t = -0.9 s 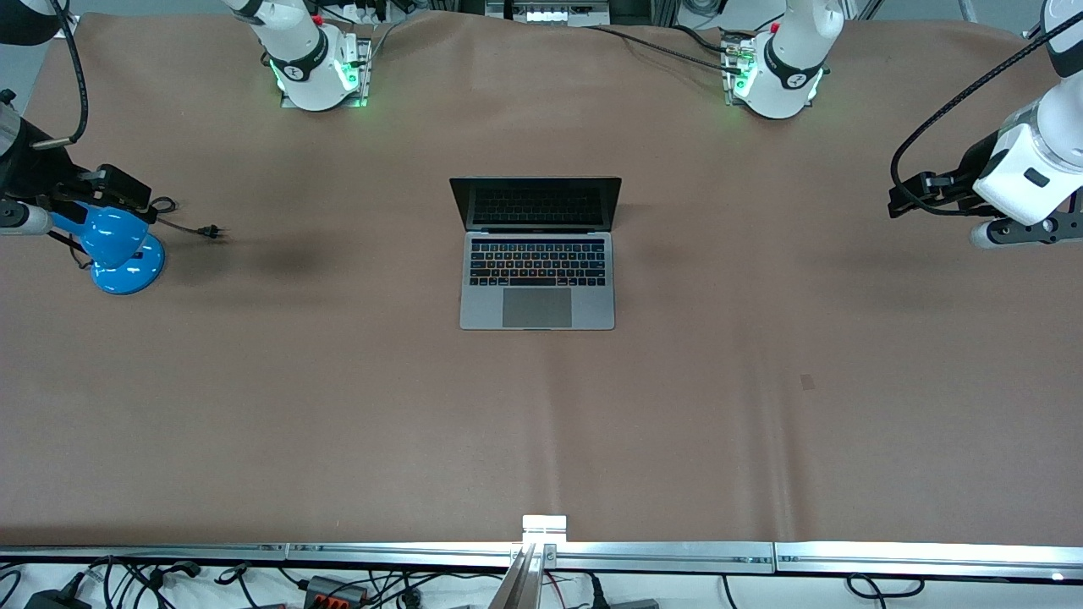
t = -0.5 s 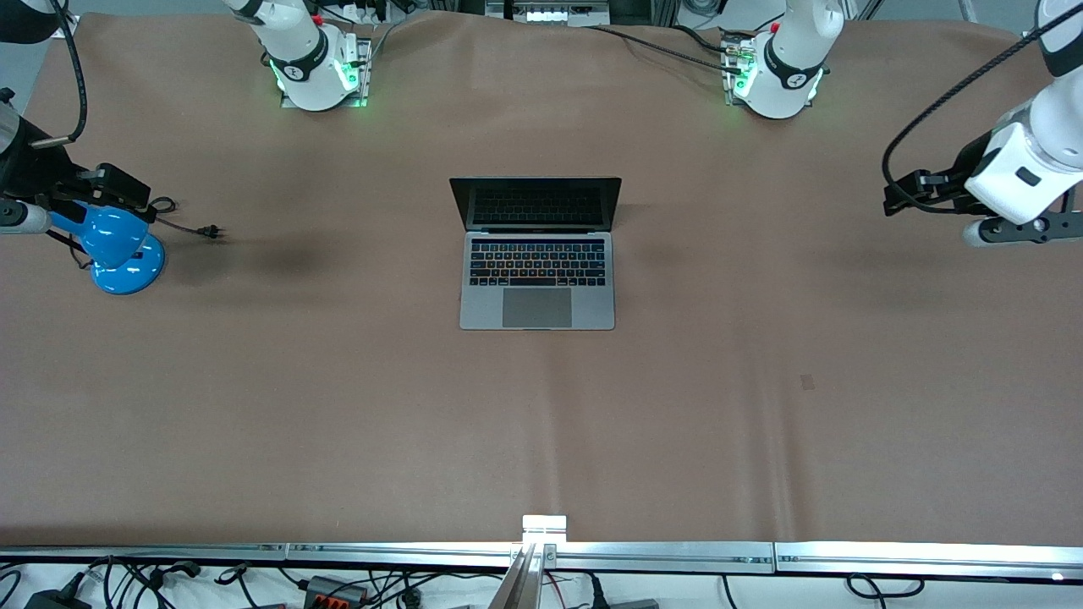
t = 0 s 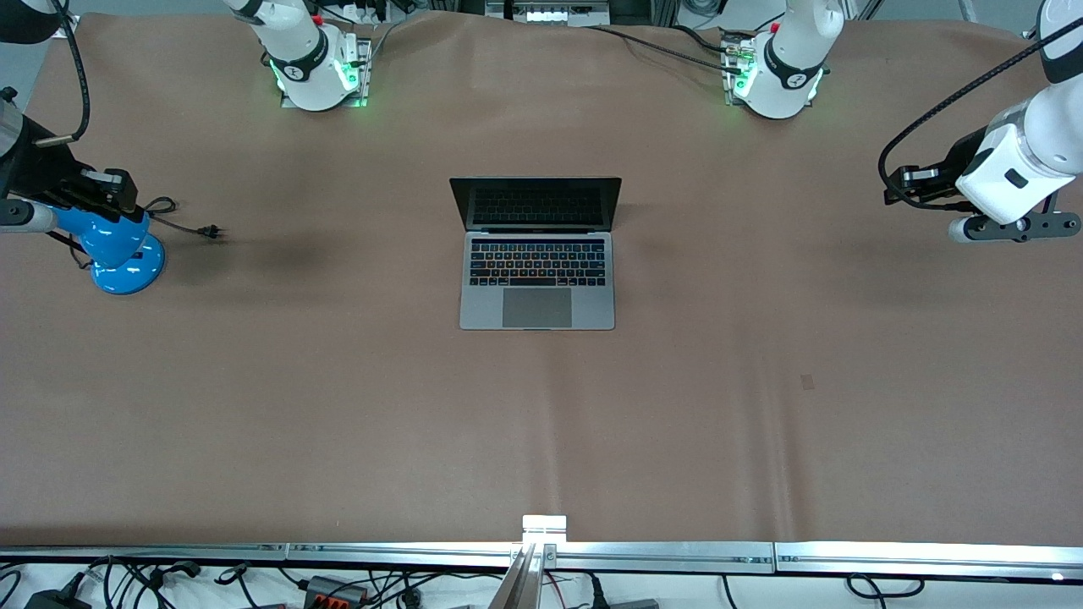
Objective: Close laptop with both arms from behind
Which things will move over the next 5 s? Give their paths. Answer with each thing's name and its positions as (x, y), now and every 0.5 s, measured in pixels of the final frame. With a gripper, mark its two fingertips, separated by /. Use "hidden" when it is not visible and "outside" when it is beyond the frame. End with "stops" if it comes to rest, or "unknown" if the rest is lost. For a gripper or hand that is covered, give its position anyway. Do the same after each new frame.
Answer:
grey laptop: (536, 252) (536, 252) (536, 252) (536, 252) (536, 252) (536, 262) (536, 279) stops
robot's left gripper: (886, 198)/(920, 197) (889, 189)/(890, 189) (720, 168)/(720, 168) (612, 136)/(613, 136) (600, 161)/(601, 161) (598, 192)/(598, 192) (595, 235)/(596, 235) (597, 262)/(598, 262) (590, 269)/(591, 268) (619, 268)/(620, 268) (737, 244)/(743, 244)
robot's right gripper: (118, 217)/(140, 217) (176, 206)/(177, 206) (319, 190)/(320, 190) (444, 159)/(445, 159) (470, 164)/(471, 164) (476, 192)/(477, 191) (474, 231)/(474, 231) (476, 263)/(476, 263) (476, 289)/(476, 289) (476, 292)/(476, 292) (433, 306)/(433, 306)

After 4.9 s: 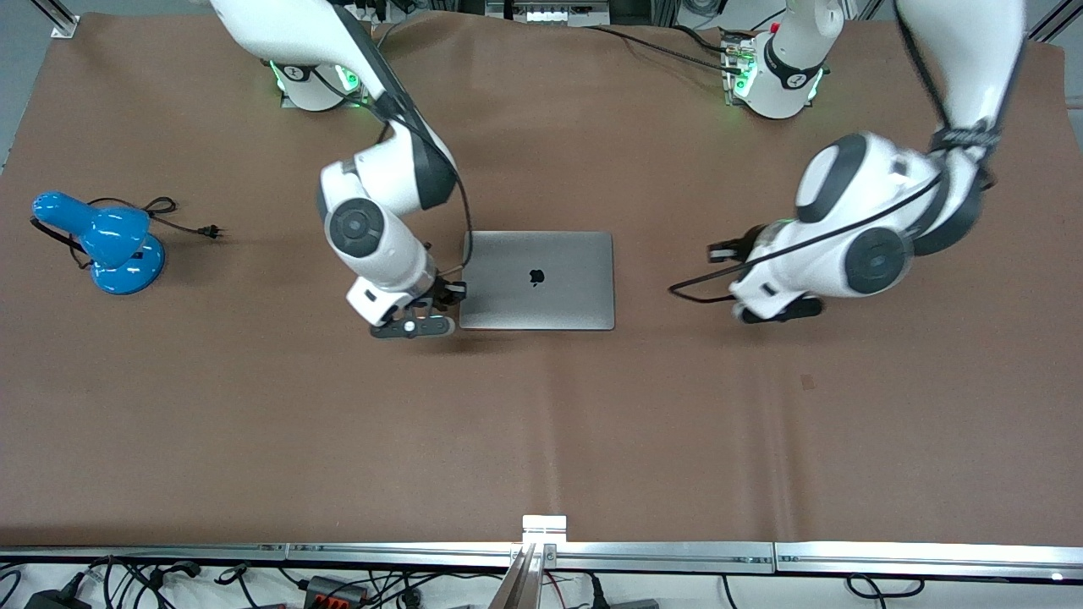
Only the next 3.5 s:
robot's left gripper: (718, 249)/(722, 248) (889, 218)/(928, 214) (912, 213)/(973, 206) (911, 211)/(974, 205) (912, 211)/(975, 205) (908, 210)/(972, 204) stops
robot's right gripper: (443, 307)/(444, 307) (347, 282)/(348, 282) (225, 294)/(266, 295) (139, 298)/(204, 303) (71, 287)/(137, 289) (57, 276)/(124, 277) (62, 268)/(129, 269) (84, 219)/(148, 220)

